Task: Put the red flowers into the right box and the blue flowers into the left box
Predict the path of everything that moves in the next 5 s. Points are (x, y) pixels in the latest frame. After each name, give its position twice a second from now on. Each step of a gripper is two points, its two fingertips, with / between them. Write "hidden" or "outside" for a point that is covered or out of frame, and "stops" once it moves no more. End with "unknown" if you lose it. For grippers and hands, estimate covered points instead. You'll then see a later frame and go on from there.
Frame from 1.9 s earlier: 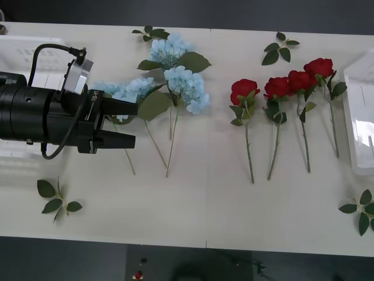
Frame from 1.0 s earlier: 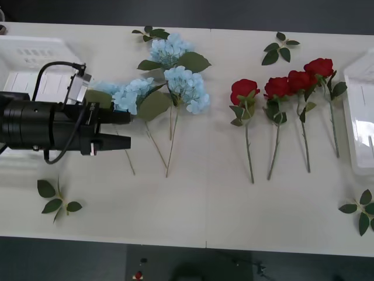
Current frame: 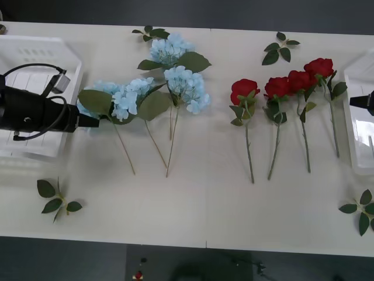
blue hydrangea: (106, 120) (106, 120) (106, 120) (106, 120) (111, 120) (106, 112) (65, 98) (2, 98) (4, 63) (19, 88) (25, 97)
left gripper: (85, 116)/(99, 123) (97, 116)/(112, 121) (108, 124)/(125, 129) (112, 133)/(130, 138) (114, 133)/(124, 136) (108, 127)/(112, 128) (67, 108)/(71, 109) (0, 76)/(1, 77) outside (56, 98)/(80, 104) (88, 110)/(111, 114)
right gripper: (350, 101)/(368, 98) (325, 98)/(343, 95) (308, 98)/(328, 97) (303, 102)/(325, 101) (306, 104)/(327, 104) (311, 105)/(323, 105) (317, 100)/(324, 100) (333, 81)/(340, 80) (330, 88)/(342, 86) (315, 94)/(334, 93) (312, 102)/(332, 103)

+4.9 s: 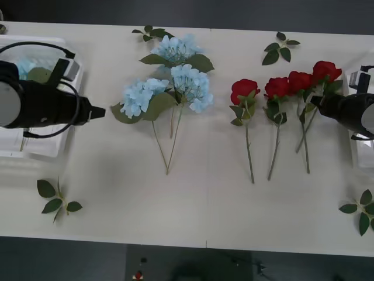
blue hydrangea: (146, 117) (146, 117) (146, 117) (146, 117) (146, 117) (146, 117) (141, 118) (112, 107) (85, 98) (79, 99) (123, 100)
blue hydrangea: (186, 108) (186, 108) (186, 108) (186, 108) (186, 108) (186, 108) (179, 109) (146, 119) (113, 124) (97, 116) (138, 124)
red rose: (320, 100) (323, 101) (326, 102) (319, 91) (358, 59) hidden hidden hidden hidden hidden hidden
left gripper: (82, 108)/(105, 112) (112, 119)/(133, 122) (135, 116)/(154, 118) (140, 114)/(158, 114) (137, 119)/(154, 119) (143, 119)/(159, 119) (143, 121)/(147, 121) (113, 117)/(118, 117) (85, 114)/(90, 114) (77, 112)/(82, 112) (120, 104)/(125, 105)
right gripper: (311, 100)/(332, 102) (315, 108)/(330, 109) (319, 111)/(326, 112) (317, 99)/(321, 99) (362, 69)/(366, 68) outside outside outside outside (327, 120)/(347, 119) (300, 111)/(319, 110)

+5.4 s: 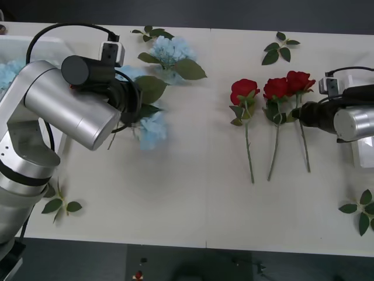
blue hydrangea: (132, 102) (130, 110) (128, 117) (126, 125) (128, 124) (129, 124) (131, 121) (113, 101) (56, 79) hidden hidden
blue hydrangea: (134, 123) (132, 128) (129, 132) (127, 137) (132, 135) (134, 137) (137, 138) stops
red rose: (301, 113) (315, 105) (330, 97) (344, 90) hidden hidden hidden (368, 103) stops
left gripper: (124, 104)/(129, 105) (121, 111)/(126, 112) (118, 118)/(123, 119) (115, 125)/(119, 126) (117, 124)/(131, 129) (123, 129)/(133, 132) (128, 130)/(132, 132) (107, 115)/(112, 117) (51, 97)/(56, 98) outside outside
right gripper: (292, 113)/(310, 112) (309, 105)/(323, 104) (326, 96)/(335, 96) (342, 88)/(347, 87) outside outside outside outside (349, 89)/(365, 87) (305, 102)/(323, 100) (280, 111)/(295, 110)

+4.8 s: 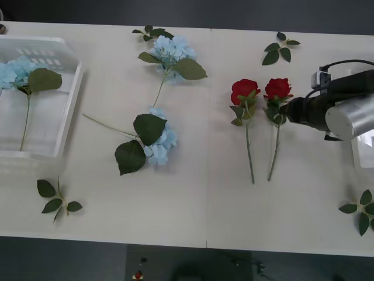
red rose: (277, 120) (280, 122) (283, 124) (297, 116) hidden hidden hidden hidden hidden hidden hidden
left gripper: outside outside (93, 114)/(113, 125) (87, 107)/(106, 121) (78, 105)/(92, 123) (108, 115)/(118, 135) (114, 126)/(117, 146) (103, 118)/(107, 138) (118, 129)/(120, 148) (133, 140)/(134, 149) (137, 139)/(138, 143)
right gripper: (279, 110)/(297, 109) (280, 112)/(292, 112) (281, 114)/(287, 114) (296, 107)/(300, 107) outside outside outside outside (332, 106)/(354, 106) (288, 116)/(309, 116) (250, 113)/(269, 113)

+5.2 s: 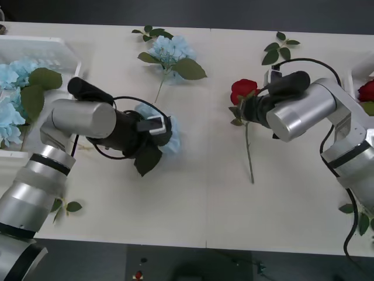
blue hydrangea: (140, 140) (117, 80) (44, 50) (6, 94) (4, 103) (4, 106) (8, 104) (15, 105) stops
red rose: (245, 122) (241, 123) (238, 123) (269, 113) hidden hidden hidden hidden hidden hidden hidden
left gripper: (138, 137)/(139, 141) (104, 97)/(108, 100) (39, 63)/(43, 67) outside outside outside outside outside outside (128, 83)/(143, 93) (143, 99)/(158, 110)
right gripper: (238, 110)/(256, 110) (232, 112)/(249, 112) (240, 111)/(244, 112) (269, 100)/(273, 101) outside outside outside outside outside (371, 117)/(363, 82) (355, 133)/(361, 99)

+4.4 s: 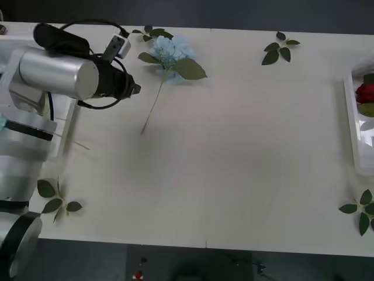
blue hydrangea: (169, 76) (169, 76) (169, 77) (159, 94) (148, 111) (139, 117) (133, 108) (126, 98) (88, 77) (2, 38) (7, 69)
left gripper: (124, 80)/(140, 90) (140, 96)/(155, 106) (155, 112)/(170, 123) (141, 128)/(153, 136) (127, 145)/(135, 150) (119, 147)/(124, 150) (119, 125)/(124, 128) (119, 104)/(123, 107) (119, 91)/(123, 94) outside outside
right gripper: (373, 114)/(364, 79) (358, 130)/(361, 95) (342, 146)/(358, 112) (347, 145)/(353, 109) (352, 144)/(348, 106) (355, 143)/(345, 105) stops

